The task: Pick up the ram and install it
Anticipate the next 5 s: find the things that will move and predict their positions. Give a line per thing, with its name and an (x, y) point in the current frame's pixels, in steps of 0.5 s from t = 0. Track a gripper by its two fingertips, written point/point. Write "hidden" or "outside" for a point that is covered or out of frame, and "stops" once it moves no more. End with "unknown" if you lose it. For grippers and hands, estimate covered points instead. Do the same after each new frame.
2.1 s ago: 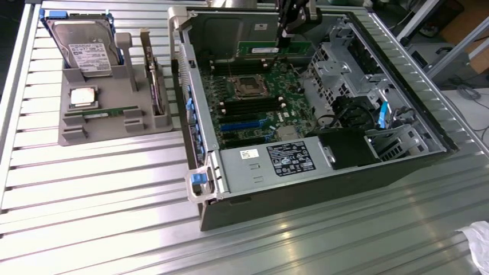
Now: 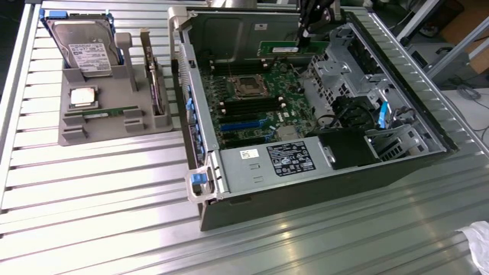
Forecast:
green RAM stick: (293, 49) (296, 49) (299, 49) (302, 49) (304, 49) (308, 49) (311, 48) (315, 48) (319, 48) (322, 48) (325, 48)
black robot gripper: (303, 47)/(301, 44) (306, 47)/(304, 44) (309, 47)/(307, 44) (313, 47)/(310, 44) (315, 47)/(313, 44) (319, 46)/(316, 43) (322, 46)/(320, 43) (326, 46)/(324, 43) (330, 46)/(328, 43) (333, 46)/(331, 43) (336, 46)/(334, 43)

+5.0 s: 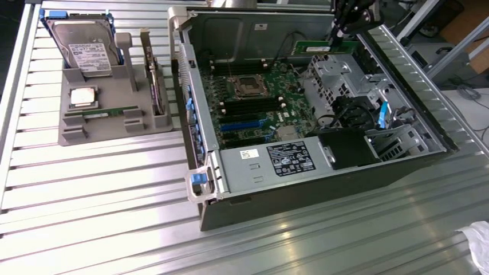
green RAM stick: (325, 48) (327, 48) (329, 48) (331, 48) (333, 48) (335, 48) (336, 48) (338, 48) (339, 48) (336, 48) (335, 48)
black robot gripper: (336, 46)/(334, 43) (339, 46)/(337, 43) (341, 46)/(339, 43) (343, 46)/(341, 43) (345, 46)/(342, 43) (346, 46)/(344, 43) (348, 46)/(346, 43) (350, 46)/(348, 43) (351, 46)/(349, 43) (347, 46)/(345, 43) (346, 46)/(344, 43)

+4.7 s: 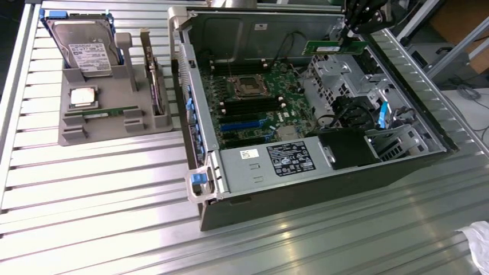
green RAM stick: (335, 48) (335, 48) (332, 48) (330, 48) (327, 48) (325, 48) (324, 48) (323, 48) stops
black robot gripper: (346, 46)/(344, 43) (346, 46)/(344, 43) (344, 46)/(341, 43) (341, 47)/(339, 44) (339, 47)/(337, 44) (336, 47)/(334, 44) (335, 47)/(333, 44) (334, 47)/(332, 44) stops

